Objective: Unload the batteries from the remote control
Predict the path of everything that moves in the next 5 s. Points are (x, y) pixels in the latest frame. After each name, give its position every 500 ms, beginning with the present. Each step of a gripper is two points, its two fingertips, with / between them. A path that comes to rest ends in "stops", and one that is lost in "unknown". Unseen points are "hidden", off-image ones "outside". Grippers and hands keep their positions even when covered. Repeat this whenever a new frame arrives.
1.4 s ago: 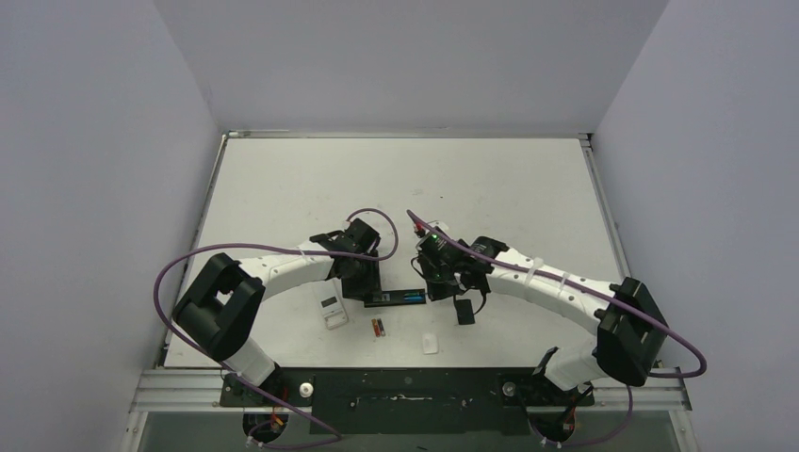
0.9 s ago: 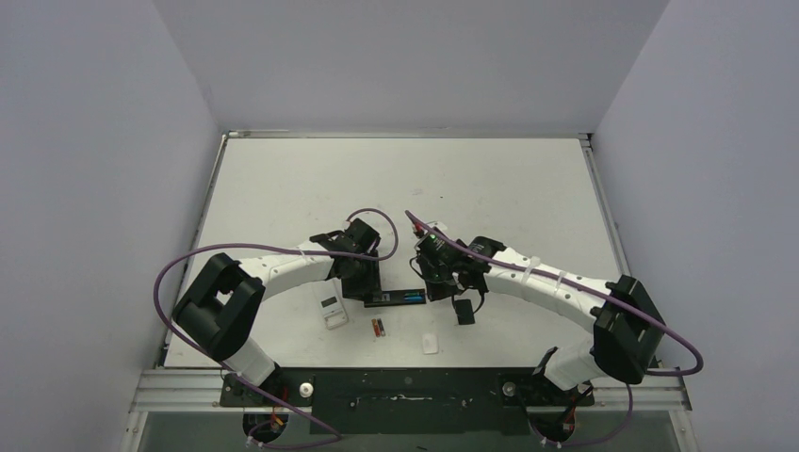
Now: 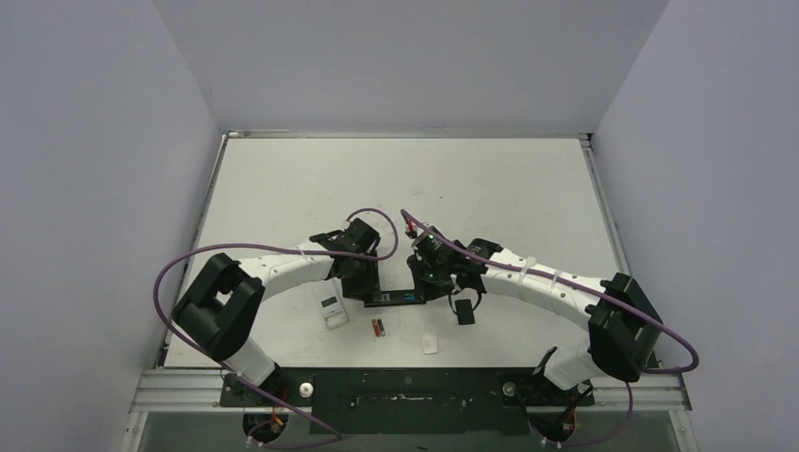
thin screwdriver: (423, 295) (429, 295) (431, 292) (429, 292) (429, 293) (429, 294) (429, 295) (432, 297) (439, 303) (443, 303) (447, 301)
robot's right gripper: (417, 298)/(420, 297) (428, 297)/(432, 296) (430, 293)/(433, 292) (427, 293)/(430, 292) (427, 295)/(430, 294) (428, 296)/(431, 295) (428, 297)/(431, 296) (429, 299)/(432, 298) (433, 310)/(436, 310) (435, 305)/(437, 305) (439, 300)/(441, 301)

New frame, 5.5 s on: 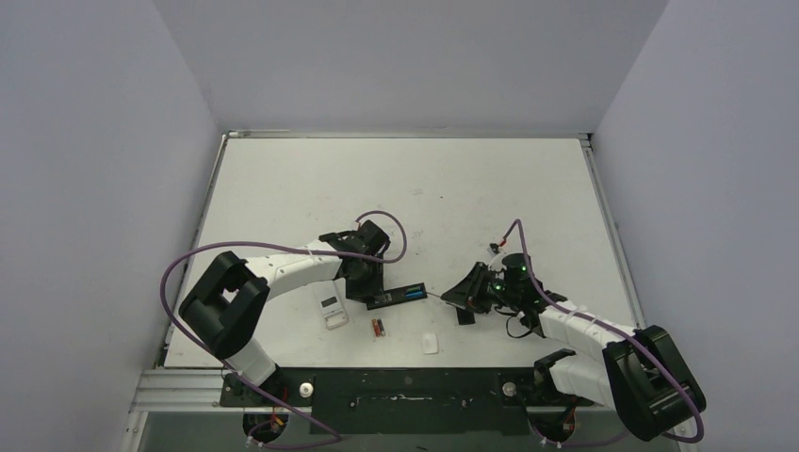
thin screwdriver: (451, 300) (450, 288) (450, 276) (445, 287) (441, 290) (438, 290) (436, 292) (436, 288) (436, 287) (434, 283) (431, 281)
robot's right gripper: (444, 297)/(445, 299) (450, 293)/(451, 295) (450, 274)/(452, 275) (442, 289)/(445, 289) (438, 291)/(441, 290) (433, 291)/(436, 291) (431, 293)/(434, 293) (429, 290)/(432, 290) (430, 286)/(433, 287) (430, 282)/(433, 282) (426, 282)/(429, 282)

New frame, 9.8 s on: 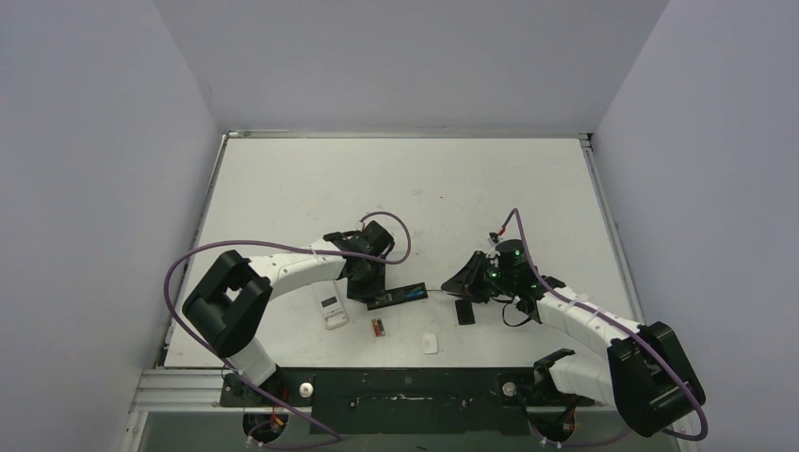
small dark battery: (416, 295) (419, 292) (412, 276) (379, 236) hidden (292, 206) (282, 206) (270, 206) (270, 206) (331, 241) (351, 268)
thin screwdriver: (449, 291) (454, 291) (456, 282) (456, 267) (465, 262) (471, 262) (472, 267) (473, 270) (474, 270) (474, 270) (464, 277)
robot's left gripper: (369, 302)/(380, 302) (375, 300)/(386, 300) (376, 300)/(387, 300) (376, 300)/(387, 300) (360, 290)/(390, 291) (302, 199)/(333, 191) (277, 194)/(301, 187) (262, 211)/(280, 206) (271, 211)/(272, 211) (334, 245)/(334, 245) (362, 290)/(363, 290)
robot's right gripper: (443, 286)/(445, 288) (451, 284)/(453, 286) (452, 285)/(454, 287) (455, 268)/(456, 269) (464, 254)/(466, 256) (468, 258)/(470, 259) (469, 264)/(471, 265) (470, 267)/(472, 268) (471, 267)/(473, 268) (471, 267)/(473, 268) (464, 276)/(467, 277)

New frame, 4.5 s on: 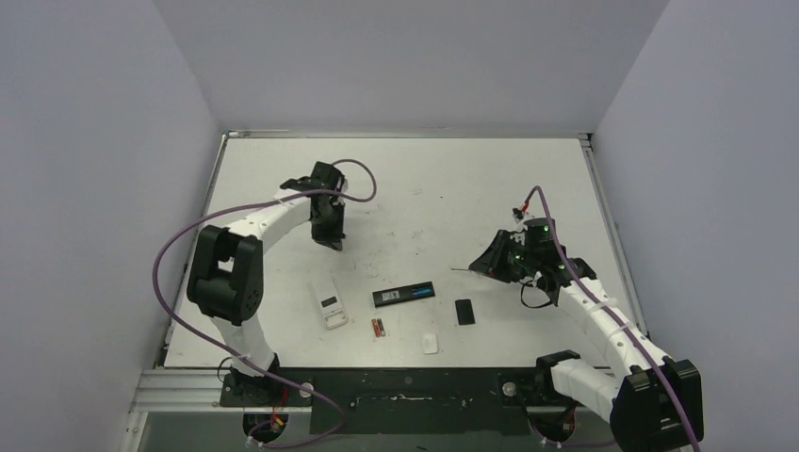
small dark battery: (336, 243) (352, 270) (367, 293) stops
thin screwdriver: (474, 270) (463, 277) (453, 283) (447, 282) (446, 284) (446, 286) (445, 281) stops
robot's left gripper: (338, 248)/(338, 248) (362, 291)/(363, 291) (352, 295)/(366, 296) (369, 272)/(387, 274) (382, 281)/(400, 282) (385, 286)/(402, 290) (385, 289)/(404, 295) (383, 298)/(402, 307) (385, 299)/(397, 304) stops
robot's right gripper: (471, 267)/(473, 268) (463, 277)/(465, 278) (445, 282)/(447, 282) (441, 281)/(444, 281) (442, 285)/(445, 285) (440, 286)/(443, 286) (440, 281)/(442, 282) (438, 275)/(441, 277) (440, 273)/(443, 274) (435, 279)/(438, 280) (435, 278)/(437, 279)

